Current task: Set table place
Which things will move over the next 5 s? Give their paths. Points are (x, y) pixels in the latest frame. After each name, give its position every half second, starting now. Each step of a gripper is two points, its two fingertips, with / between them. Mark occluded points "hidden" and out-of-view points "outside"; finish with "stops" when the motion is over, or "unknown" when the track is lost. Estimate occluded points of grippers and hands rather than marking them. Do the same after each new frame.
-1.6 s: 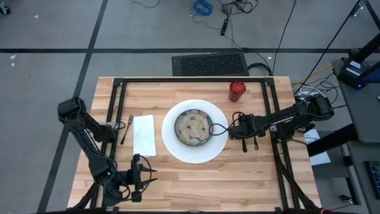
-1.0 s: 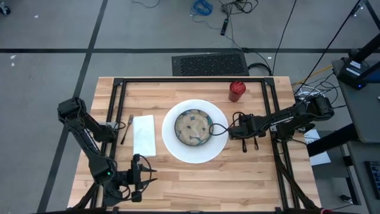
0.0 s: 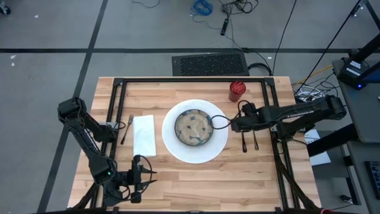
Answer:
metal fork: (127, 129) (127, 129) (127, 129) (127, 129) (127, 129) (127, 129) (126, 128) (127, 126) (137, 129) (145, 139) (144, 135)
robot's left gripper: (157, 173)/(158, 180) (151, 155)/(153, 160) (132, 132)/(136, 136) (127, 123)/(131, 126) (125, 124)/(129, 127) (124, 128)/(128, 130) (128, 128)/(128, 128) (125, 123)/(125, 123) (137, 128)/(137, 128) (145, 137)/(145, 137) (144, 134)/(144, 134)
robot's right gripper: (242, 122)/(246, 121) (214, 125)/(217, 122) (199, 142)/(201, 139) (198, 166)/(199, 162) (202, 175)/(203, 171) (202, 176)/(203, 172) (202, 176)/(203, 172) (202, 176)/(203, 172) (202, 176)/(203, 173) (202, 176)/(203, 172) (204, 179)/(205, 175)

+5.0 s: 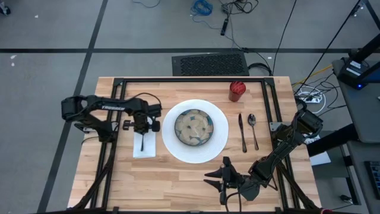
robot's left gripper: (144, 134)/(144, 134) (143, 132)/(143, 132) (144, 132)/(144, 132) (143, 132)/(145, 132) (148, 131)/(151, 131) (148, 128)/(150, 128) (144, 128)/(147, 129) (146, 130)/(149, 130) (142, 129)/(145, 129) (143, 129)/(145, 130) (138, 131)/(141, 132)

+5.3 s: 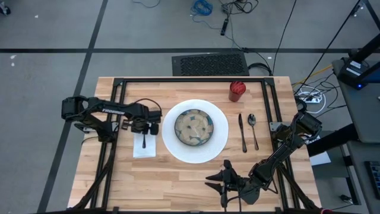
metal fork: (144, 133) (141, 128) stops
white napkin: (144, 136) (141, 132) stops
robot's left gripper: (140, 132)/(142, 133) (136, 128)/(139, 129) (136, 126)/(138, 126) (136, 123)/(138, 124) (140, 117)/(142, 118) (156, 113)/(158, 114) (162, 105)/(164, 108) (162, 99)/(164, 101) (163, 94)/(165, 96) (165, 97)/(166, 100) (161, 102)/(162, 104)
robot's right gripper: (205, 183)/(206, 179) (206, 183)/(206, 179) (206, 183)/(206, 179) (203, 177)/(204, 173) (199, 165)/(200, 161) (204, 150)/(205, 146) (214, 111)/(214, 110) (229, 89)/(229, 89) (224, 90)/(224, 90) (227, 91)/(227, 91) (222, 89)/(222, 89)

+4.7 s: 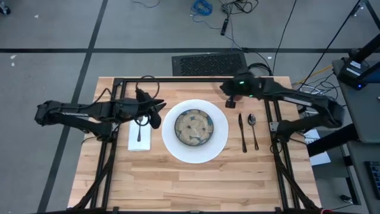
robot's left gripper: (164, 99)/(166, 102) (156, 101)/(157, 104) (150, 106)/(151, 108) (146, 109)/(147, 112) (148, 114)/(149, 117) (150, 119)/(150, 122) stops
robot's right gripper: (220, 88)/(220, 88) (226, 96)/(226, 96) (229, 111)/(229, 111) (238, 109)/(238, 109) (241, 116)/(241, 116) (242, 128)/(242, 128) stops

